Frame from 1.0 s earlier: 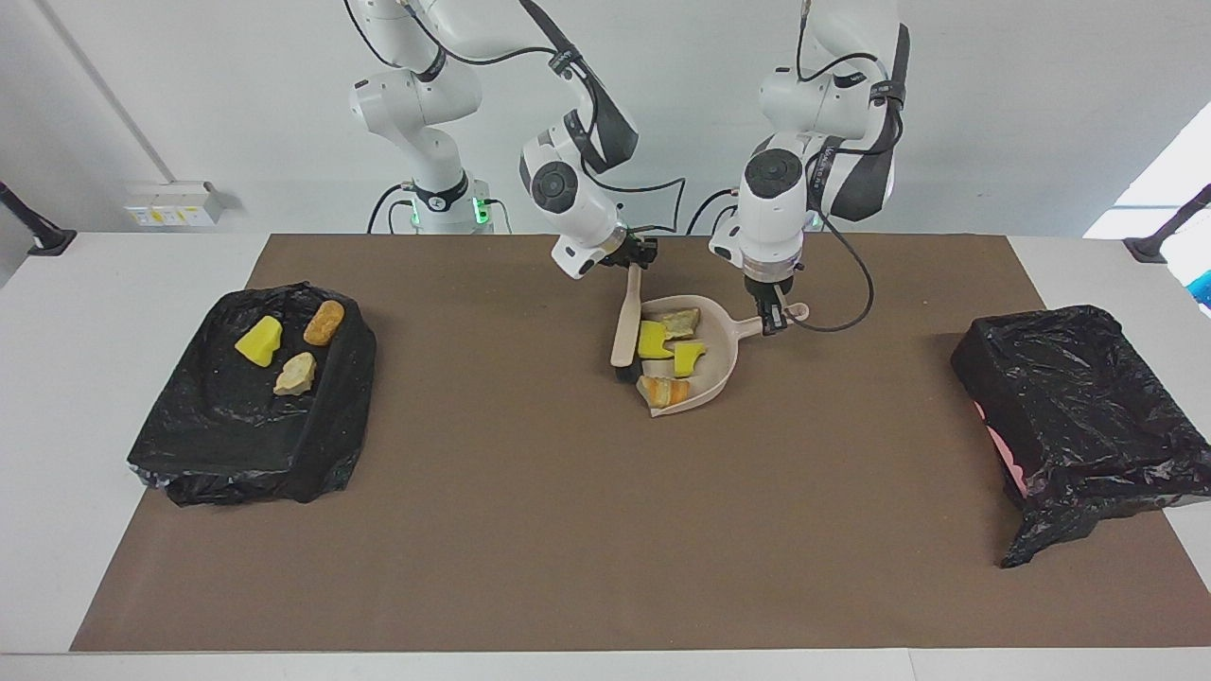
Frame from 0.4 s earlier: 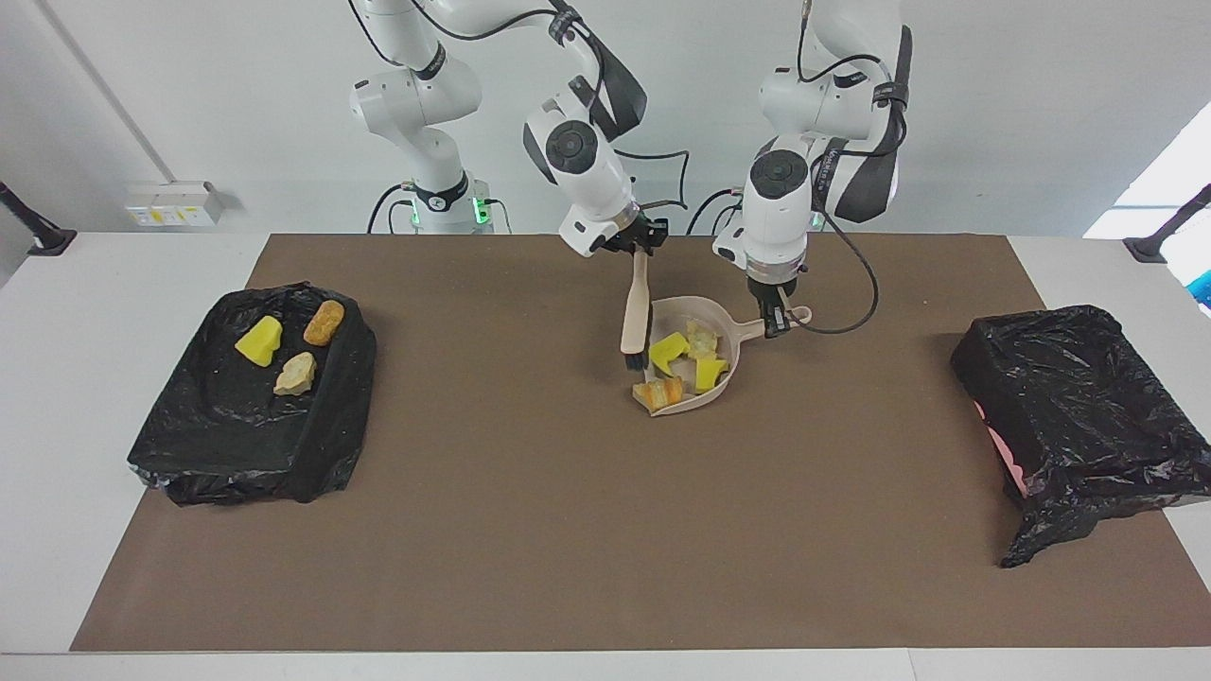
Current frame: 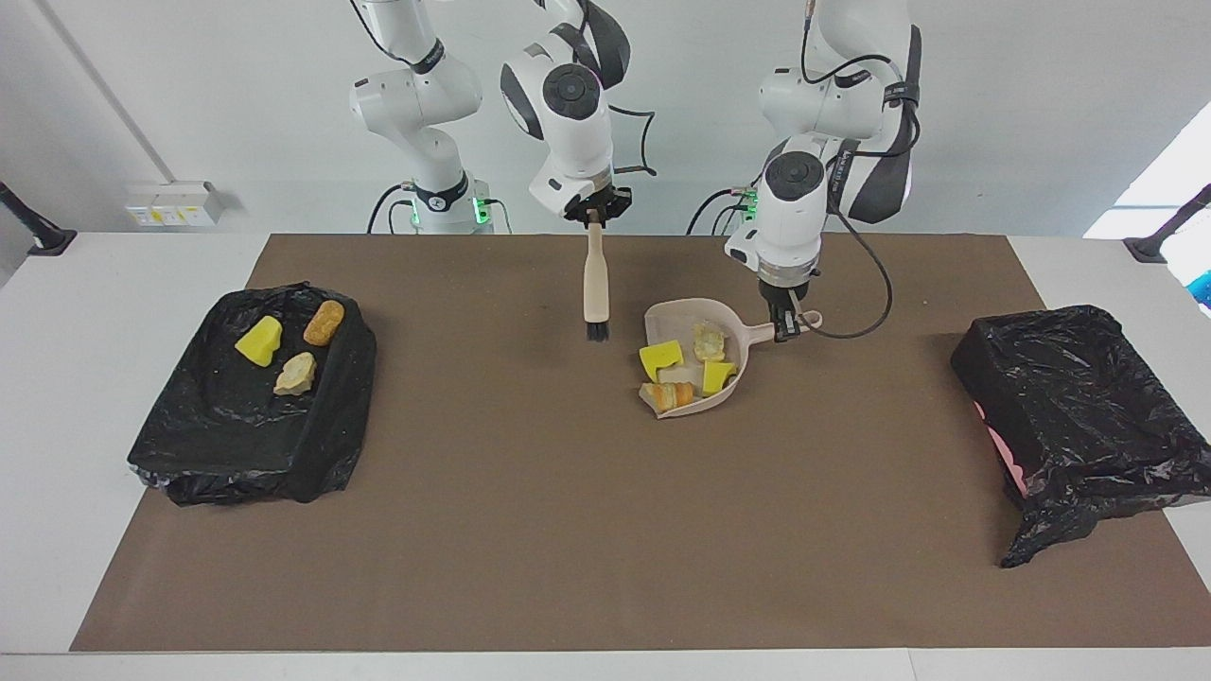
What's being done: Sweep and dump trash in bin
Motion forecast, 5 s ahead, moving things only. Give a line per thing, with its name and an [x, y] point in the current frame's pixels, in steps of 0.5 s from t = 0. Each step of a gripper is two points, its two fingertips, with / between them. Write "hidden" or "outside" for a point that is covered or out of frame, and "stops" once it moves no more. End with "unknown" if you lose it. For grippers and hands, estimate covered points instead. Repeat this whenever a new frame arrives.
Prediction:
beige dustpan: [700, 352] [757, 359] [860, 367] [938, 363] [1093, 354] [1141, 347] [1157, 330] [1151, 320] [1096, 349] [958, 410] [830, 430]
notched yellow sponge piece: [660, 356] [712, 359] [818, 370] [902, 370] [1052, 374] [1069, 385] [1070, 391] [1080, 401] hidden [1080, 401] [1080, 401]
small yellow sponge piece: [717, 376] [773, 386] [886, 391] [972, 383] [1139, 366] [1168, 360] [1124, 364] [1109, 371] hidden [1109, 371] [1109, 371]
pale pastry piece: [708, 342] [761, 348] [862, 353] [938, 348] [1087, 337] [1104, 340] [1037, 354] [1026, 359] hidden [1026, 359] [1026, 359]
striped bread piece: [668, 395] [722, 401] [840, 415] [935, 413] [1109, 409] [1123, 435] [1095, 481] stops
robot's left gripper: [779, 328]/[783, 342] [840, 338]/[845, 352] [947, 332]/[957, 346] [1080, 298]/[1099, 310] [1183, 280]/[1205, 291] outside outside outside [1195, 273]/outside [1017, 320]/[1039, 331] [857, 333]/[878, 340]
robot's right gripper: [587, 224]/[601, 224] [588, 216]/[600, 216] [597, 228]/[609, 228] [599, 242]/[622, 241] [572, 278]/[619, 276] [493, 306]/[547, 310] [387, 296]/[448, 301] [312, 260]/[376, 265] stops

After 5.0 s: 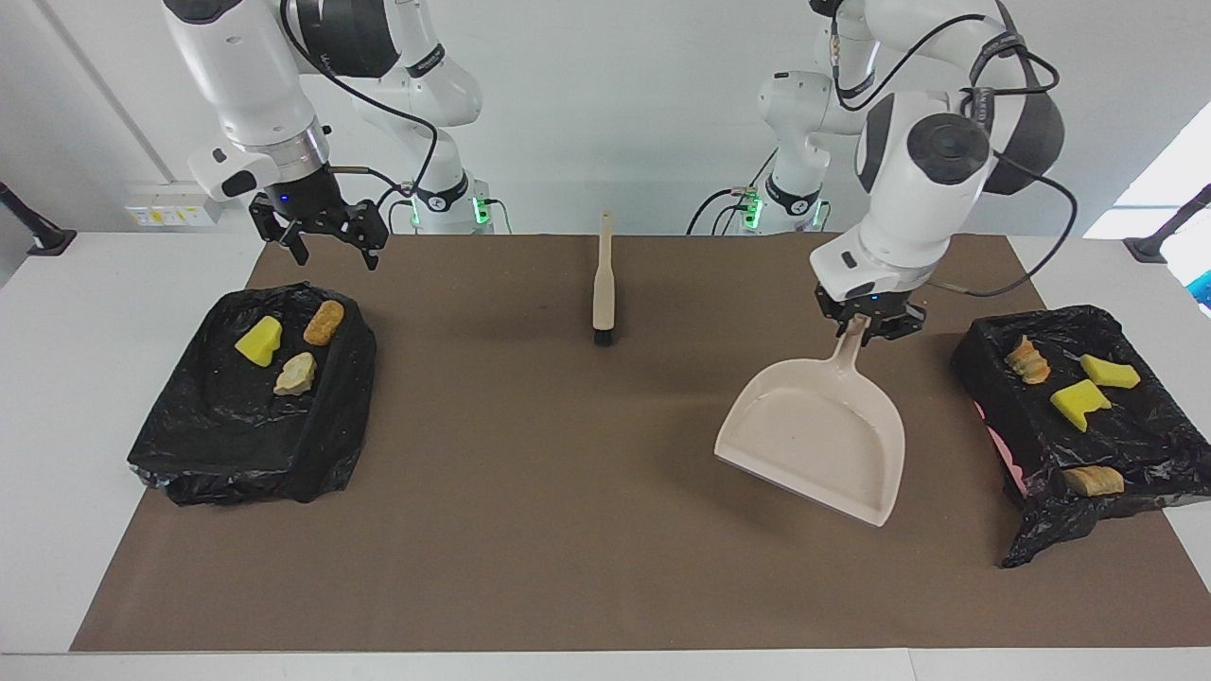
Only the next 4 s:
beige dustpan: [817, 431] [706, 472] [643, 490] [602, 486] stops
robot's left gripper: [843, 334]/[864, 341] [706, 377]/[726, 380] [623, 400]/[642, 401] [594, 402]/[612, 403] [601, 403]/[619, 404] [619, 391]/[664, 392] [735, 325]/[795, 328] [858, 277]/[923, 284] [951, 217]/[1022, 221]

